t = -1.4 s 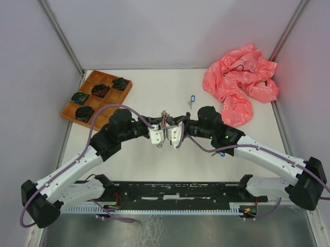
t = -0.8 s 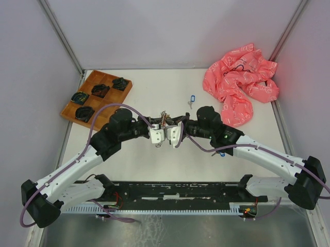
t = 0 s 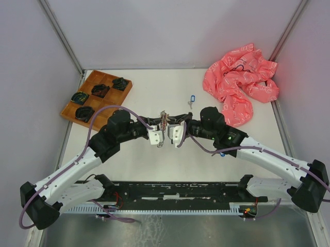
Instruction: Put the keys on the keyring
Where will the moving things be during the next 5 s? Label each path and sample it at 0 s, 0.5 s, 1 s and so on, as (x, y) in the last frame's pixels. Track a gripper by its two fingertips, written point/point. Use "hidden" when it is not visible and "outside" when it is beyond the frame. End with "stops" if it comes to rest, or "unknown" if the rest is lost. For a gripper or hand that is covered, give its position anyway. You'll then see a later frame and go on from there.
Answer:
metal keyring with red handle and keys: (163, 127) (163, 128) (164, 128) (164, 128) (165, 127) (167, 127) (167, 126) (167, 125) (167, 125) (168, 127) (170, 131)

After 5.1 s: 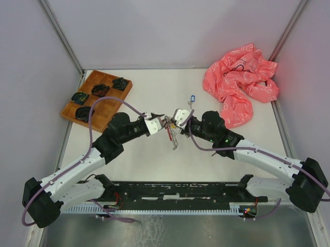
metal keyring with red handle and keys: (171, 132) (168, 136) (167, 137) (168, 138) (170, 139) (170, 135) (168, 129) (169, 129) (170, 126) (170, 127) (168, 128)
robot's left gripper: (165, 115)/(166, 118) (167, 117)/(169, 122) (166, 122)/(167, 127) (168, 122)/(169, 128) (169, 125)/(170, 129) (171, 128)/(171, 128) (170, 122)/(170, 122) (168, 119)/(168, 119) stops
robot's right gripper: (171, 119)/(171, 119) (172, 121)/(172, 121) (173, 124)/(173, 124) (172, 126)/(172, 126) (171, 127)/(171, 127) (171, 127)/(171, 127) (178, 124)/(178, 124) (176, 124)/(176, 121) (169, 123)/(170, 117) (169, 122)/(170, 116) (170, 120)/(170, 117)

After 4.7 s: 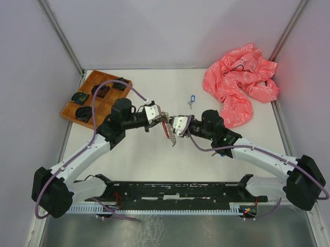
metal keyring with red handle and keys: (169, 128) (167, 128) (166, 127) (168, 127) (168, 127) (167, 127) (168, 126) (167, 125) (166, 124) (165, 122) (163, 120)
robot's right gripper: (169, 122)/(170, 117) (170, 119)/(170, 118) (171, 118)/(171, 118) (170, 120)/(170, 120) (170, 120)/(170, 120) (175, 123)/(177, 117) (171, 128)/(174, 121) (169, 123)/(172, 117) (166, 123)/(169, 120) (165, 120)/(165, 120) (167, 118)/(167, 118)

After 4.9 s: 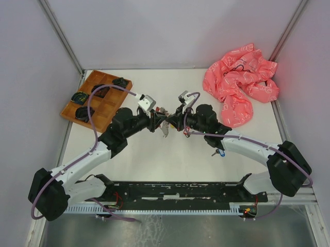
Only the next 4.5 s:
metal keyring with red handle and keys: (163, 120) (163, 117) (162, 117) (161, 116) (163, 118) (166, 120) (168, 126) (163, 137) stops
robot's left gripper: (164, 114)/(166, 116) (159, 115)/(162, 116) (161, 113)/(163, 114) (162, 114)/(164, 115) (164, 115)/(164, 115) (164, 118)/(164, 118) (162, 122)/(162, 122) (163, 126)/(163, 126) stops
robot's right gripper: (166, 118)/(166, 118) (167, 116)/(167, 116) (167, 114)/(167, 114) (166, 114)/(166, 114) (165, 115)/(165, 115) (171, 120)/(175, 114) (171, 126)/(173, 118) (166, 129)/(166, 123) (165, 129)/(166, 125) (164, 127)/(164, 127)

